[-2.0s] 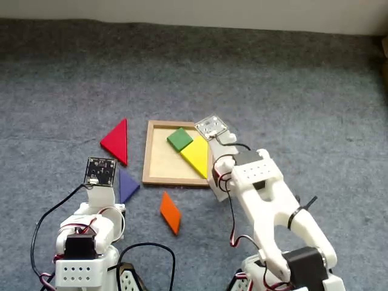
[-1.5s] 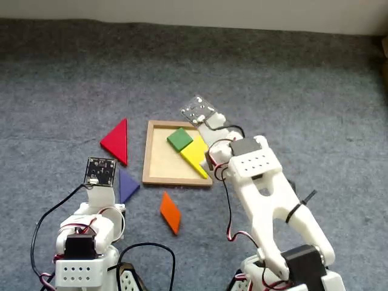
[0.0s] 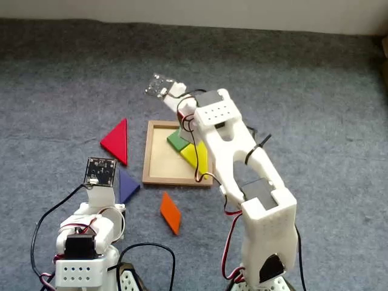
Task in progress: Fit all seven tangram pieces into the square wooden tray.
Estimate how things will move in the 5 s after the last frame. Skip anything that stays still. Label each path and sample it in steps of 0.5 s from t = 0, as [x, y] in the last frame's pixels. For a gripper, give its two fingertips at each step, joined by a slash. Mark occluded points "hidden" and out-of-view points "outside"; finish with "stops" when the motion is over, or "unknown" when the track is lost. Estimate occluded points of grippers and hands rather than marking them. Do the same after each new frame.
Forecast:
small blue triangle: hidden hidden [204, 130] [193, 136] [176, 146] [159, 156] hidden hidden hidden [159, 156] [159, 156]
right gripper: [192, 143]/[199, 133] [195, 137]/[205, 130] [199, 130]/[210, 126] [201, 128]/[213, 125] [202, 129]/[214, 126] [202, 129]/[215, 127] [185, 146]/[196, 142] [167, 162]/[177, 156] [163, 164]/[172, 158] [166, 164]/[176, 158] [166, 165]/[174, 160]

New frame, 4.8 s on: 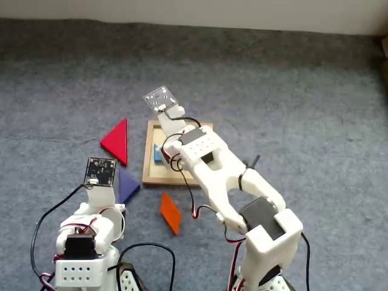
small blue triangle: [159, 156] hidden hidden hidden hidden [154, 164] [161, 162] [168, 160] hidden hidden hidden
right gripper: [168, 164]/[176, 158] [163, 168]/[170, 163] [158, 172]/[164, 167] [157, 172]/[163, 167] [158, 168]/[164, 164] [160, 165]/[166, 161] [168, 162]/[173, 158] [173, 163]/[178, 160] [170, 173]/[175, 169] [167, 171]/[173, 167] [165, 166]/[170, 162]

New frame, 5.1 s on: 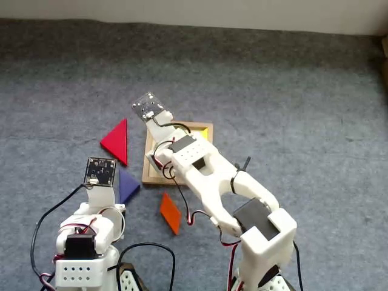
left gripper: [107, 209]/[113, 209] [107, 209]/[113, 209] [107, 209]/[113, 209] [107, 209]/[113, 209] [107, 209]/[113, 209] [107, 209]/[113, 209] [107, 209]/[113, 209] [107, 209]/[113, 209] [108, 201]/[115, 202] [92, 175]/[117, 180] [85, 154]/[122, 161]
right gripper: [164, 165]/[170, 161] [162, 161]/[167, 156] [164, 155]/[169, 151] [171, 149]/[177, 146] [195, 150]/[201, 148] [240, 167]/[246, 166] [264, 182]/[270, 182] [261, 198]/[267, 198] stops

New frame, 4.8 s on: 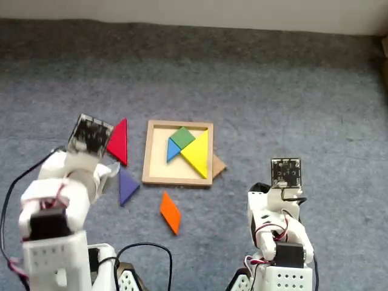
large red triangle: [117, 142] [117, 142] [117, 142] [117, 145] [117, 149] [117, 150] [117, 150] [117, 150] [117, 150] [117, 150] [109, 157]
left gripper: [82, 159]/[118, 166] [89, 146]/[129, 154] [95, 140]/[136, 149] [97, 141]/[131, 152] [94, 137]/[124, 147] [93, 140]/[126, 148] [95, 149]/[133, 158] [94, 145]/[135, 154] [92, 133]/[133, 140] [95, 130]/[135, 138] [79, 138]/[119, 144]

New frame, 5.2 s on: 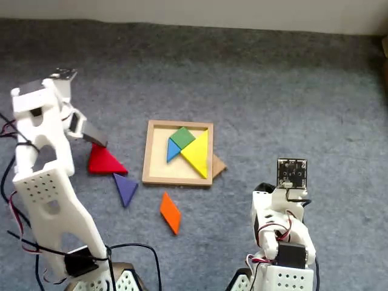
large red triangle: [103, 162] [99, 164] [99, 164] [99, 164] [99, 164] [99, 174] [99, 178] [100, 181] stops
left gripper: [67, 141]/[106, 144] [35, 164]/[79, 168] [34, 150]/[78, 155] [73, 137]/[79, 139] [80, 147]/[85, 150] [76, 165]/[82, 167] [76, 173]/[82, 175] [77, 178]/[83, 180] [75, 179]/[81, 181] [75, 182]/[81, 185] [76, 182]/[88, 187]

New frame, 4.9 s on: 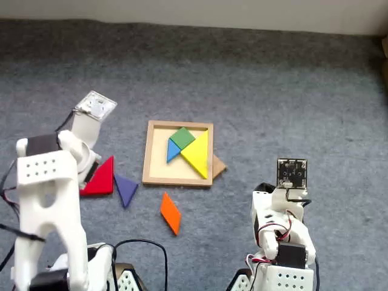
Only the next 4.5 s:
large red triangle: [100, 181] [100, 181] [100, 181] [100, 181] [100, 181] [100, 181] [100, 181] [100, 181] [95, 177] [90, 173]
left gripper: [75, 182]/[83, 187] [84, 179]/[106, 190] [91, 177]/[123, 193] [92, 179]/[123, 197] [92, 180]/[121, 199] [90, 178]/[118, 198] [92, 179]/[118, 198] [92, 179]/[115, 196] [89, 173]/[114, 191] [85, 166]/[113, 185]

